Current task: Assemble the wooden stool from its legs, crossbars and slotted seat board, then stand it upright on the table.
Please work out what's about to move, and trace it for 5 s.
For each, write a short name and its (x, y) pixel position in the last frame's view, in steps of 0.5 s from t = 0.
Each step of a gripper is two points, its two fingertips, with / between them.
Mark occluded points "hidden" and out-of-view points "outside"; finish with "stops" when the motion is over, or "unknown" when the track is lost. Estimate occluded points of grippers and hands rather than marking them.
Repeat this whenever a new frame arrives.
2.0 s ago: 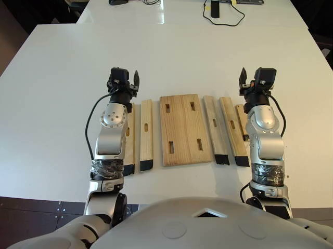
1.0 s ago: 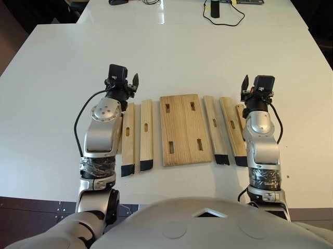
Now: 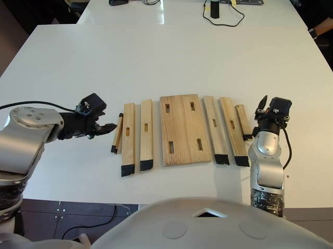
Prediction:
short wooden crossbar with two black ends: (118, 133) (118, 133) (117, 132) (116, 114) (150, 55) (182, 32) (191, 43) (192, 51) (194, 61) (244, 103) (251, 120)
left gripper: (106, 114)/(117, 126) (108, 136)/(118, 148) (110, 144)/(117, 149) (108, 124)/(113, 128) (139, 69)/(147, 73) (167, 50)/(175, 54) (174, 57)/(181, 63) (177, 61)/(182, 67) (173, 64)/(178, 75) (157, 71)/(164, 80) (155, 71)/(163, 79)
right gripper: (267, 95)/(287, 102) (268, 97)/(288, 104) (268, 98)/(288, 105) (270, 93)/(289, 100) (233, 56)/(249, 55) (195, 40)/(209, 34) (178, 48)/(196, 41) (179, 50)/(190, 44) (184, 61)/(192, 53) (236, 106)/(240, 96) (244, 125)/(246, 114)

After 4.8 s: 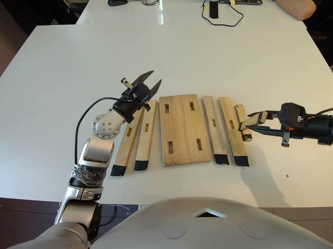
short wooden crossbar with two black ends: (253, 121) (249, 119) (245, 118) (244, 123) (245, 121) (246, 114) (242, 110) (241, 110) (243, 112) stops
left gripper: (154, 71)/(162, 79) (157, 71)/(164, 80) (159, 71)/(166, 80) (161, 70)/(168, 80) (163, 72)/(169, 81) (165, 74)/(172, 84) (169, 76)/(175, 85) stops
right gripper: (246, 126)/(248, 115) (242, 123)/(244, 113) (238, 123)/(240, 113) (238, 128)/(239, 117) (239, 126)/(240, 116) (240, 118)/(241, 109) (235, 114)/(237, 105) (235, 114)/(237, 106) (239, 106)/(244, 94) (244, 96)/(252, 79) (236, 65)/(247, 49)

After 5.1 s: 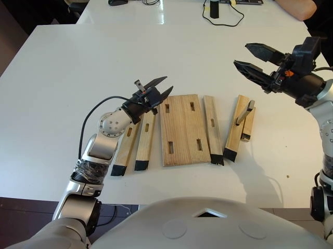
wooden leg with black tip: (236, 128) (236, 128) (237, 127) (237, 127) (233, 128) (235, 118) (239, 107) (242, 96) (221, 86) (193, 76) (171, 80)
short wooden crossbar with two black ends: (245, 113) (245, 113) (245, 112) (245, 112) (238, 114) (243, 104) (251, 91) (260, 79) (254, 66) (244, 52) (229, 57)
left gripper: (168, 77)/(173, 86) (169, 77)/(175, 87) (166, 78)/(172, 87) (162, 78)/(169, 87) (161, 83)/(168, 91) (157, 79)/(164, 87) (151, 74)/(158, 81) (145, 68)/(153, 75) (156, 69)/(167, 77) (171, 72)/(184, 82) (174, 82)/(189, 94)
right gripper: (234, 61)/(245, 45) (221, 87)/(231, 74) (222, 122)/(229, 108) (223, 156)/(227, 142) (236, 160)/(240, 146) (240, 148)/(247, 136) (241, 131)/(251, 123) (242, 114)/(256, 110) (230, 112)/(244, 103) (215, 113)/(227, 97) (211, 113)/(221, 95)

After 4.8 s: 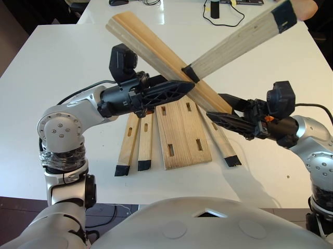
slotted wooden seat board: (183, 131) (183, 131) (183, 131) (183, 131) (184, 130) (186, 128) (189, 122) stops
wooden leg with black tip: (130, 139) (130, 139) (130, 139) (130, 139) (130, 139) (130, 139) (130, 139) (130, 139) (129, 138) (126, 134) (123, 130)
wooden leg with black tip: (176, 70) (163, 94) (150, 118) (145, 129) (148, 132) (153, 134) (159, 127) stops
short wooden crossbar with two black ends: (238, 44) (215, 77) (192, 111) (182, 127) (183, 131) (188, 137) (192, 129) stops
left gripper: (180, 74)/(195, 85) (165, 95)/(179, 108) (150, 115)/(163, 132) (145, 125)/(156, 143) (149, 128)/(158, 144) (158, 130)/(164, 145) (161, 119)/(165, 137) (139, 114)/(145, 135) (123, 128)/(132, 145) (119, 129)/(126, 142) (114, 129)/(121, 139)
right gripper: (206, 113)/(216, 94) (218, 114)/(228, 97) (230, 115)/(239, 101) (231, 118)/(240, 105) (226, 122)/(235, 109) (224, 122)/(234, 110) (223, 123)/(232, 112) (227, 125)/(238, 115) (233, 129)/(246, 121) (231, 130)/(243, 122) (228, 131)/(241, 123)

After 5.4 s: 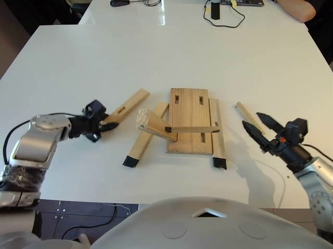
wooden leg with black tip: (120, 114) (167, 43) (208, 47) (219, 59) (223, 68) (245, 71) (249, 101) (241, 121) (239, 122) (237, 123) (236, 123)
left gripper: (111, 116)/(119, 124) (156, 38)/(167, 66) (177, 54)/(183, 85) (180, 70)/(184, 97) (185, 72)/(187, 98) (168, 60)/(173, 84) (151, 88)/(151, 112) (150, 111)/(148, 135) (152, 116)/(153, 139) (155, 120)/(158, 143) (165, 121)/(166, 145)
right gripper: (242, 121)/(257, 113) (243, 60)/(251, 33) (214, 73)/(223, 37) (207, 77)/(208, 39) (206, 78)/(208, 50) (229, 77)/(235, 55) (235, 108)/(240, 89) (228, 129)/(230, 110) (227, 130)/(229, 112) (227, 131)/(227, 114) (226, 133)/(225, 115)

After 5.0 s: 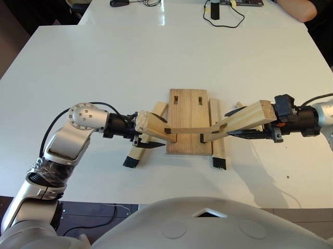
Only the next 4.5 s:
slotted wooden seat board: (189, 121) (186, 122) (184, 120) (183, 119) (182, 120) (180, 117) (178, 117) (191, 126) (191, 126) (184, 119)
wooden leg with black tip: (236, 123) (231, 126) (226, 117) (223, 114) (220, 115) (216, 108) (214, 110) (205, 136) (207, 138) (215, 122)
wooden leg with black tip: (217, 133) (217, 133) (216, 133) (215, 133) (214, 133) (214, 133) (214, 133) (219, 136) (220, 137) (234, 133)
wooden leg with black tip: (157, 129) (159, 129) (160, 124) (159, 123) (158, 124) (156, 116) (153, 117) (152, 111) (152, 111) (154, 117)
short wooden crossbar with two black ends: (192, 131) (194, 130) (192, 124) (191, 122) (189, 123) (186, 116) (184, 117) (180, 128) (180, 128) (185, 123)
left gripper: (165, 121)/(166, 145) (171, 121)/(171, 143) (170, 118)/(171, 139) (168, 119)/(169, 141) (164, 123)/(168, 145) (163, 121)/(166, 143) (159, 123)/(162, 145) (153, 116)/(157, 137) (153, 116)/(157, 137) (156, 122)/(161, 143)
right gripper: (226, 133)/(225, 115) (220, 136)/(217, 118) (216, 128)/(213, 111) (213, 125)/(209, 109) (210, 127)/(207, 110) (205, 119)/(202, 104) (203, 120)/(200, 106) (212, 138)/(209, 122) (208, 147)/(213, 131) (221, 146)/(226, 132)

